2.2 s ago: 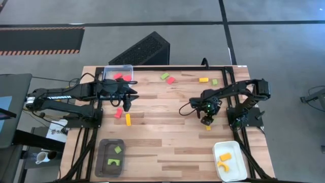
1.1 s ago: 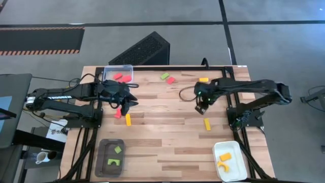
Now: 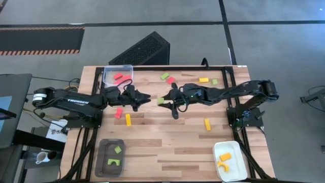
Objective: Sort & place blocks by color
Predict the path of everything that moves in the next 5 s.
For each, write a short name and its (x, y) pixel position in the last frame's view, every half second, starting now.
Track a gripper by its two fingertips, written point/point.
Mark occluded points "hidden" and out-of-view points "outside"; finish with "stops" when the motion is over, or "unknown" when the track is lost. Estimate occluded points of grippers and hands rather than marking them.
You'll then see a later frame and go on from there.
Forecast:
green cube block: (160, 101) (158, 101) (158, 101) (159, 101) (159, 101) (157, 97) (137, 120) (117, 143) (110, 153) stops
robot's left gripper: (151, 99)/(151, 96) (156, 100)/(155, 95) (162, 104)/(162, 99) (162, 103)/(162, 99) (162, 102)/(162, 101) (159, 100)/(159, 99) (138, 120)/(139, 121) (113, 146)/(114, 149) (109, 150)/(110, 155) (108, 152)/(108, 159) (121, 128)/(123, 133)
robot's right gripper: (159, 105)/(159, 100) (156, 105)/(156, 100) (157, 104)/(157, 99) (157, 105)/(157, 99) (157, 106)/(157, 100) (165, 105)/(165, 97) (173, 97)/(174, 89) (169, 98)/(171, 91) (168, 98)/(169, 91) (168, 99)/(169, 92) (170, 100)/(171, 93)

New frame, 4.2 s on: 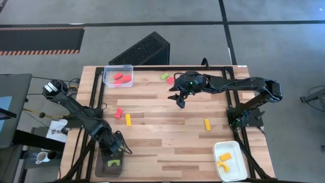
red rectangular block: (118, 113) (118, 113) (118, 113) (118, 113) (118, 113) (118, 113) (118, 113) (118, 113) (126, 97) (120, 78) (115, 76)
robot's left gripper: (109, 150)/(110, 156) (114, 149)/(114, 156) (122, 115)/(126, 119) (114, 104)/(120, 107) (116, 106)/(121, 108) (117, 107)/(123, 109) (117, 109)/(122, 112) (119, 110)/(121, 111) (130, 95)/(133, 96) (121, 71)/(123, 72) (113, 71)/(119, 72)
robot's right gripper: (168, 98)/(169, 91) (168, 99)/(169, 92) (171, 101)/(173, 95) (174, 103)/(176, 96) stops

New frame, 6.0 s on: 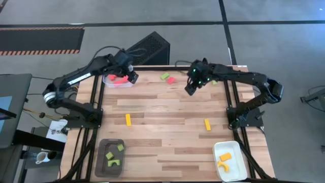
robot's left gripper: (127, 71)/(134, 75) (130, 71)/(136, 75) (134, 77)/(139, 81) (134, 78)/(139, 81) (134, 77)/(139, 81) (133, 77)/(138, 82) stops
robot's right gripper: (185, 91)/(190, 86) (200, 74)/(206, 73) (208, 79)/(215, 78) (210, 80)/(216, 79) (203, 78)/(210, 77) (199, 79)/(208, 78) (199, 79)/(209, 77) (197, 81)/(208, 79) (193, 84)/(204, 85) (198, 76)/(205, 84) (200, 77)/(204, 87)

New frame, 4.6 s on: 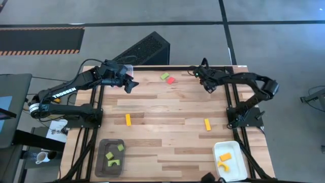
short yellow block: (204, 80) (204, 80) (204, 81) (202, 84) (210, 107) (219, 135) (232, 157) (236, 162) stops
robot's right gripper: (197, 75)/(204, 84) (200, 77)/(204, 87) (202, 77)/(205, 85) (200, 83)/(202, 86) (192, 90)/(196, 92) (203, 130)/(207, 129) (230, 159)/(235, 157) (235, 164)/(242, 160) (216, 148)/(224, 147) (204, 131)/(212, 129) (203, 126)/(210, 123)

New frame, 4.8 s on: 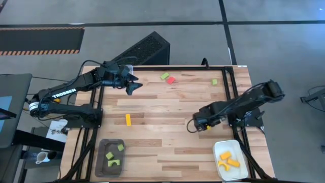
long yellow block: (128, 119) (128, 119) (128, 119) (128, 119) (128, 119) (132, 117) (138, 113) (152, 103) (156, 104) stops
robot's left gripper: (138, 79)/(142, 84) (120, 99)/(127, 101) (120, 111)/(128, 114) (126, 119)/(134, 122) (125, 120)/(133, 121) (128, 119)/(130, 120) (138, 113)/(140, 114) (153, 101)/(154, 103) (157, 103)/(157, 105) stops
robot's right gripper: (204, 128)/(212, 124) (199, 121)/(207, 118) (196, 114)/(203, 111) (196, 113)/(202, 109) (198, 113)/(204, 109) (198, 111)/(204, 107) (189, 108)/(195, 104) (168, 95)/(170, 90) (162, 101)/(160, 94) (159, 106)/(156, 98) (158, 103)/(155, 96)

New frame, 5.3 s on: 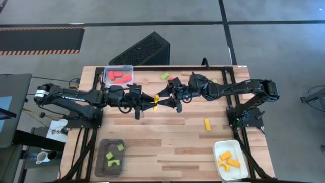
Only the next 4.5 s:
long yellow block: (156, 102) (156, 102) (156, 100) (190, 128) (217, 151) (229, 162) (229, 163) (225, 159) (220, 151) (219, 151)
robot's left gripper: (157, 101)/(157, 103) (157, 100)/(157, 102) (156, 98)/(157, 101) (145, 93)/(148, 99) (145, 88)/(149, 94) (148, 86)/(151, 91) (148, 86)/(151, 91) (154, 93)/(157, 97) (164, 80)/(169, 84) (168, 76)/(173, 80)
robot's right gripper: (157, 102)/(156, 95) (157, 102)/(156, 96) (157, 99)/(156, 96) (179, 112)/(178, 110) (214, 151)/(215, 149) (222, 160)/(225, 158) (226, 159)/(228, 157) (224, 159)/(231, 154) (211, 143)/(217, 139) (206, 137)/(211, 133)

